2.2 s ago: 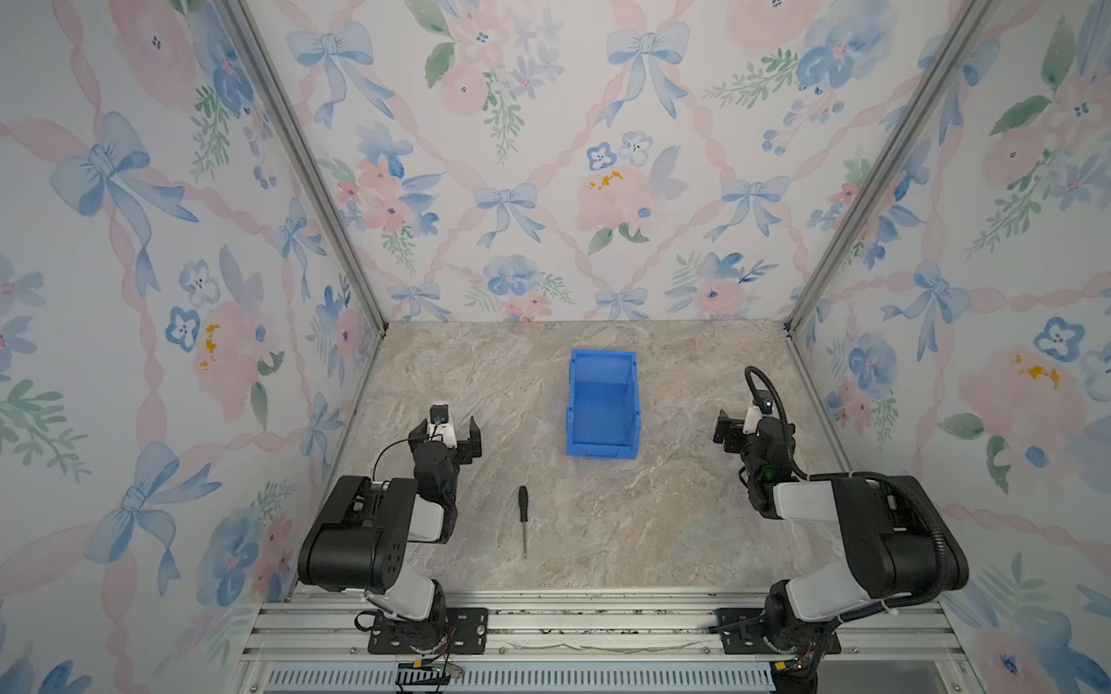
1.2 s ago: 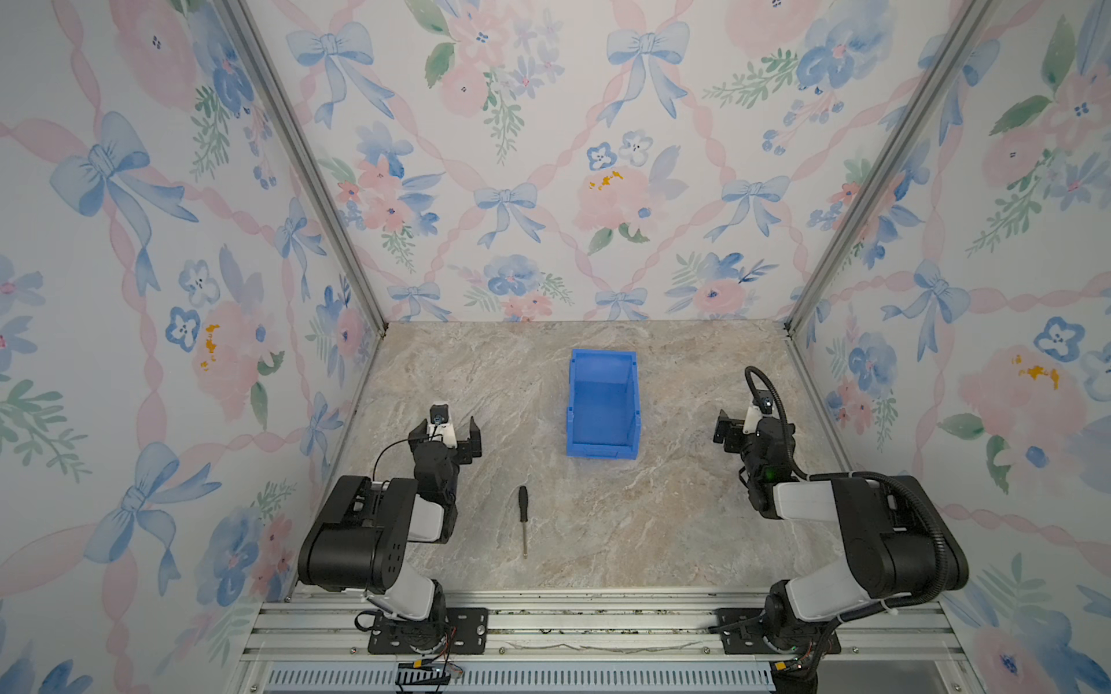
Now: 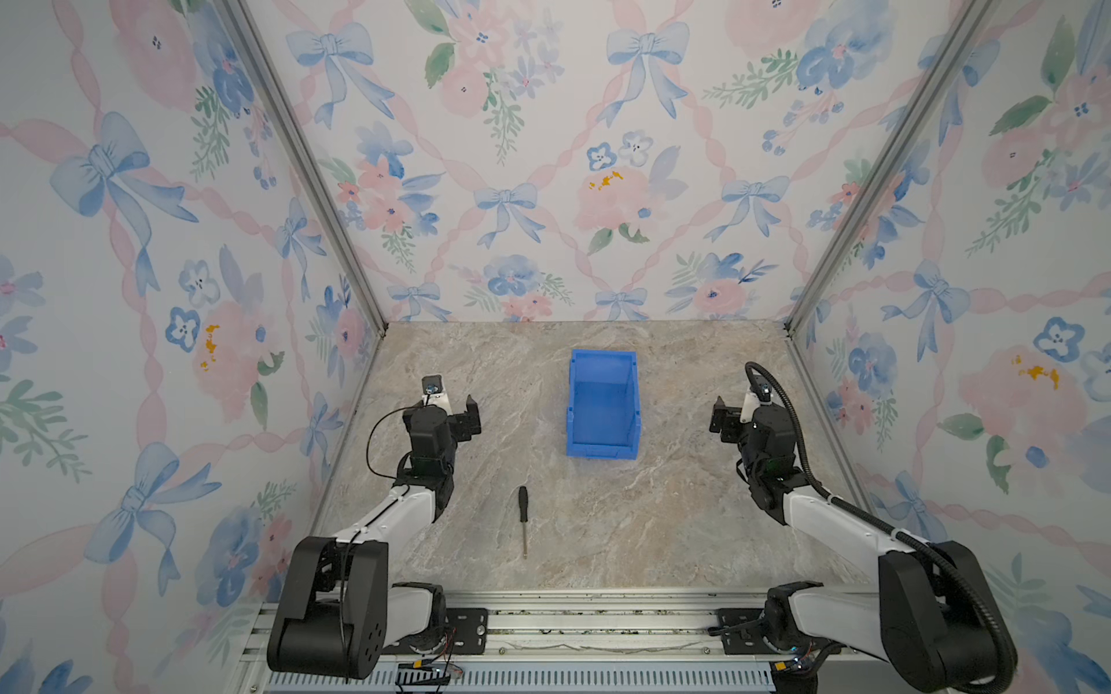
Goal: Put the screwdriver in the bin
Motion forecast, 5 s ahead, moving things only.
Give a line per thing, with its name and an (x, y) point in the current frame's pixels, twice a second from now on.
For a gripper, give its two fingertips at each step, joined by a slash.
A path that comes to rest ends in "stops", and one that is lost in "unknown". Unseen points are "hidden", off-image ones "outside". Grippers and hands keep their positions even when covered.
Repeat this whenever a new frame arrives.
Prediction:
black-handled screwdriver: (524, 519) (524, 519) (524, 519) (524, 519) (524, 519) (527, 518) (544, 498) (582, 427) (595, 406) stops
left gripper: (418, 401)/(470, 396) (466, 417)/(513, 415) (500, 453)/(540, 453) (512, 482)/(548, 482) (516, 498)/(544, 498) (524, 499)/(536, 499) (539, 479)/(551, 479) (576, 409)/(589, 409) (590, 390)/(602, 390) (595, 393)/(607, 394) (594, 400)/(610, 402)
right gripper: (717, 397)/(767, 399) (696, 397)/(745, 400) (670, 421)/(716, 417) (649, 439)/(694, 429) (642, 446)/(687, 435) (641, 446)/(686, 435) (643, 442)/(687, 434) (641, 427)/(684, 426) (644, 433)/(684, 427) (650, 445)/(691, 435) (658, 447)/(700, 438)

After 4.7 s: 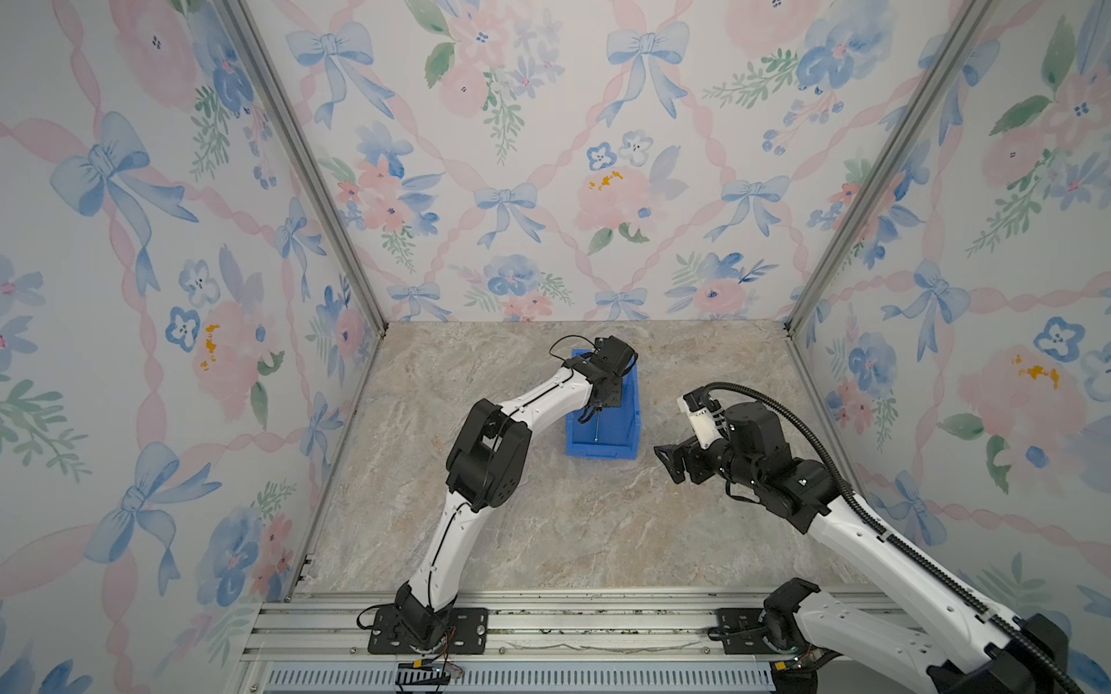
left gripper: (597, 397)/(609, 399) (592, 403)/(611, 404) (588, 403)/(614, 404) (588, 403)/(623, 406) (559, 416)/(599, 420) (470, 435)/(513, 434) (429, 448)/(478, 445) (417, 443)/(466, 439) (417, 435)/(467, 430) (420, 425)/(471, 420) (425, 423)/(475, 420)
right gripper: (654, 449)/(696, 439) (661, 444)/(703, 437) (668, 442)/(710, 439) (686, 450)/(729, 451) (711, 450)/(756, 456) (731, 460)/(776, 466) (740, 460)/(787, 465) (728, 442)/(775, 446) (722, 418)/(770, 421) (716, 416)/(766, 418) (713, 411)/(764, 413)

